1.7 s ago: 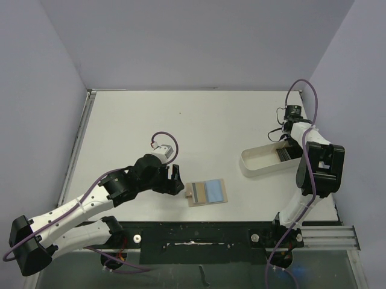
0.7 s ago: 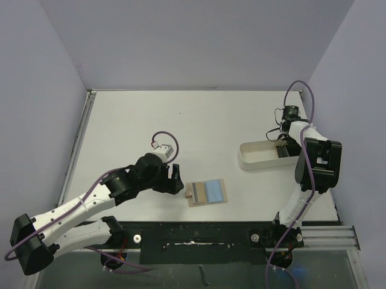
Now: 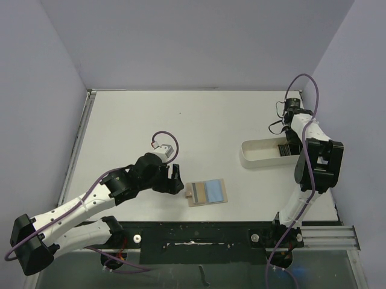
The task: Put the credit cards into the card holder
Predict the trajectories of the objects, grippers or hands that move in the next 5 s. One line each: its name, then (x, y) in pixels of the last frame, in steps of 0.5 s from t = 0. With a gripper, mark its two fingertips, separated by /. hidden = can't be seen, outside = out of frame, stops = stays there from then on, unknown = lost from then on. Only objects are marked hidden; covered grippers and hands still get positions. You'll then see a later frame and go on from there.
black credit card: hidden hidden hidden (267, 143) (225, 156) (210, 160) (205, 162) (202, 166) stops
robot's left gripper: (169, 182)/(183, 186) (169, 182)/(183, 186) (169, 182)/(183, 186) (176, 187)/(187, 189) (191, 179)/(199, 179) (195, 165)/(198, 163) (196, 164)/(196, 163) (193, 165)/(193, 165) (188, 162)/(188, 162) (192, 167)/(192, 167) (193, 166)/(193, 166)
robot's right gripper: (299, 143)/(299, 143) (298, 144)/(298, 144) (294, 136)/(294, 136) (267, 134)/(267, 134) (223, 156)/(223, 156) (215, 159)/(215, 159) (210, 162)/(210, 162) (208, 164)/(208, 164) stops

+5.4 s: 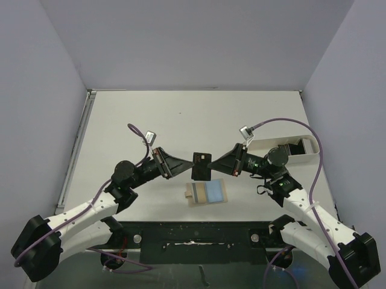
black credit card: (202, 167) (205, 169) (217, 161) (230, 167) (231, 183) (229, 190) (228, 191) stops
black credit card: (201, 166) (197, 169) (195, 171) (196, 172) (202, 178) (201, 186) (200, 190) (200, 191) stops
robot's left gripper: (194, 164)/(194, 164) (189, 167)/(189, 167) (188, 169)/(188, 169) (189, 169)/(189, 169) (199, 175)/(199, 175) (197, 181)/(197, 181) (195, 186)/(195, 186) (196, 188)/(196, 188) (196, 189)/(196, 189) (196, 191)/(196, 191) (196, 192)/(196, 192)
robot's right gripper: (207, 166)/(207, 166) (209, 167)/(209, 167) (220, 161)/(220, 161) (235, 163)/(235, 163) (234, 182)/(234, 182) (231, 188)/(231, 188) (229, 189)/(229, 189) stops

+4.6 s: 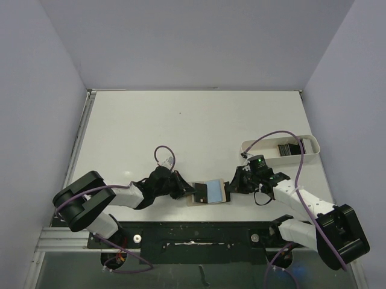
black credit card: (226, 192) (226, 193) (225, 193) (226, 191) (232, 184) (230, 187) (230, 187) (227, 186) (227, 189) stops
robot's right gripper: (228, 190)/(228, 190) (227, 191)/(227, 191) (227, 191)/(227, 191) (227, 192)/(227, 192) (235, 179)/(235, 179) (232, 187)/(232, 187) (232, 183)/(232, 183) (229, 185)/(229, 185) (230, 187)/(230, 187) stops

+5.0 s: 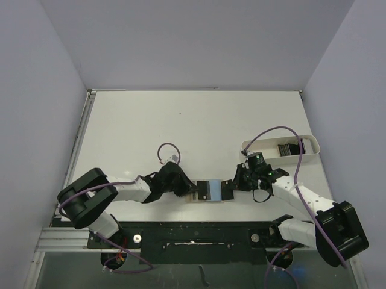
black credit card: (227, 190) (227, 190) (227, 190) (226, 190) (228, 189) (230, 189) (231, 182) (218, 179) (211, 185) (209, 188) (209, 188)
black credit card: (204, 190) (207, 190) (208, 190) (209, 190) (211, 190) stops
robot's left gripper: (198, 189)/(198, 189) (200, 189)/(203, 187) (200, 189)/(204, 186) (203, 189)/(207, 187) (207, 189)/(211, 187) (208, 189)/(212, 187) (200, 185)/(205, 183) (190, 185)/(194, 184) (188, 189)/(191, 188) (186, 191)/(189, 190) (185, 191)/(189, 190)
robot's right gripper: (231, 188)/(231, 188) (230, 187)/(230, 187) (230, 187)/(230, 187) (229, 187)/(229, 187) (229, 188)/(229, 188) (230, 188)/(230, 188) (234, 179)/(234, 179) (220, 176)/(220, 176) (212, 182)/(212, 182) (211, 186)/(211, 186) (211, 186)/(211, 186)

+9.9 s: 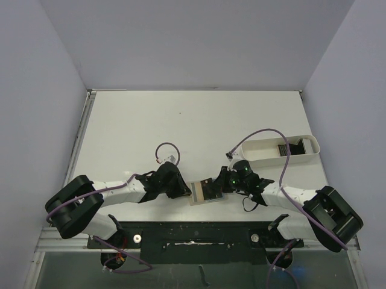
black credit card: (208, 189) (208, 189) (208, 189) (207, 189) (206, 191) (203, 192) (201, 193) (199, 194) (196, 194) (193, 194) (193, 194)
robot's right gripper: (212, 185)/(212, 185) (212, 183)/(212, 183) (210, 185)/(210, 185) (211, 187)/(211, 187) (208, 188)/(208, 188) (205, 189)/(210, 189) (200, 191)/(206, 190) (195, 191)/(203, 190) (196, 189)/(207, 187) (205, 186)/(217, 185) (204, 187)/(215, 187)

